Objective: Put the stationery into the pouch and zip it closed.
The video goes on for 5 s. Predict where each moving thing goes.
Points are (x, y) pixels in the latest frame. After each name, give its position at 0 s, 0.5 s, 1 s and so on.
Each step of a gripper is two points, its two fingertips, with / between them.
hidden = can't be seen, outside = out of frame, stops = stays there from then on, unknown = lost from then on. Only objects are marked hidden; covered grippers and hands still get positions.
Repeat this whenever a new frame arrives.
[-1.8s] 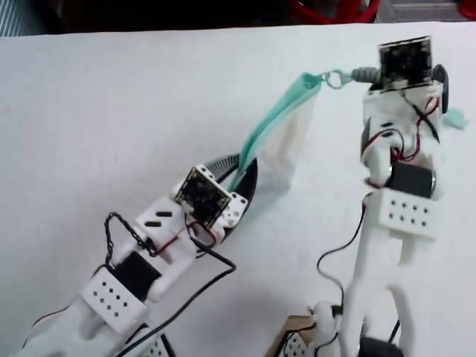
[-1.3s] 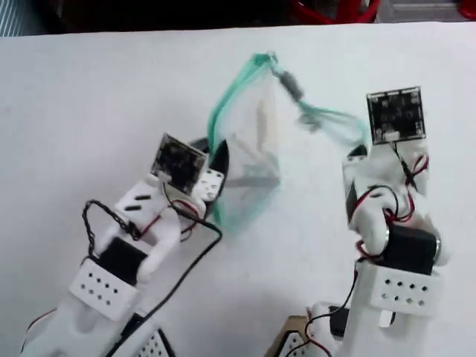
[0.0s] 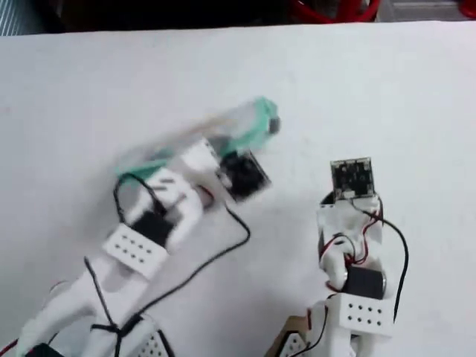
clear pouch with teal zipper: (197, 148) (212, 161) (217, 175) (219, 209) (219, 218) (219, 218) (219, 217) (218, 201) (215, 178) stops
yellow pencil: (197, 130) (195, 144) (203, 157) hidden (209, 190) (209, 190) (208, 190) (203, 177) (196, 158) hidden hidden
dark pen: hidden (190, 171) hidden (192, 216) (192, 216) (192, 216) (192, 216) (191, 204) (190, 187) stops
teal and white glue stick: hidden (193, 157) hidden hidden hidden hidden (208, 202) (205, 188) (202, 169) hidden hidden
white eraser: hidden (150, 167) hidden hidden hidden hidden (158, 213) (159, 207) (160, 198) hidden hidden
left gripper: (222, 138)/(228, 143) (248, 163)/(256, 168) (258, 175)/(266, 179) (257, 169)/(266, 174) (243, 202)/(249, 209) (242, 224)/(247, 232) (244, 233)/(248, 242) (245, 212)/(250, 221) (243, 167)/(249, 175) (205, 155)/(211, 161) (125, 182)/(131, 186)
right gripper: (335, 191)/(353, 189) (341, 191)/(358, 190) (341, 191)/(358, 190) (341, 191)/(358, 190) (347, 192)/(363, 191) (371, 192)/(387, 194) (389, 192)/(405, 196) (389, 192)/(405, 196) (380, 191)/(396, 194) (371, 199)/(387, 199) (378, 223)/(396, 220)

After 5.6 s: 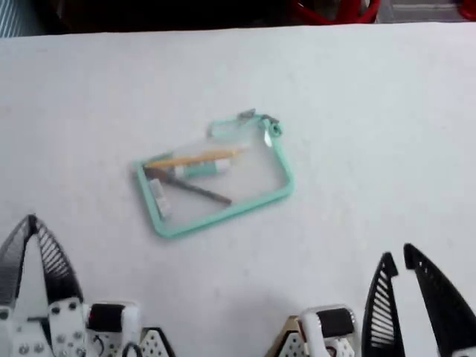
left gripper: (30, 215)/(34, 216) (60, 197)/(64, 198) (90, 179)/(94, 180) (120, 161)/(124, 162) (121, 189)/(125, 190) (121, 217)/(125, 217) (121, 239)/(126, 239) stops
right gripper: (388, 252)/(408, 244) (362, 221)/(379, 214) (336, 190)/(351, 185) (311, 158)/(322, 155) (308, 189)/(320, 186) (305, 220)/(318, 217) (303, 245)/(317, 241) stops

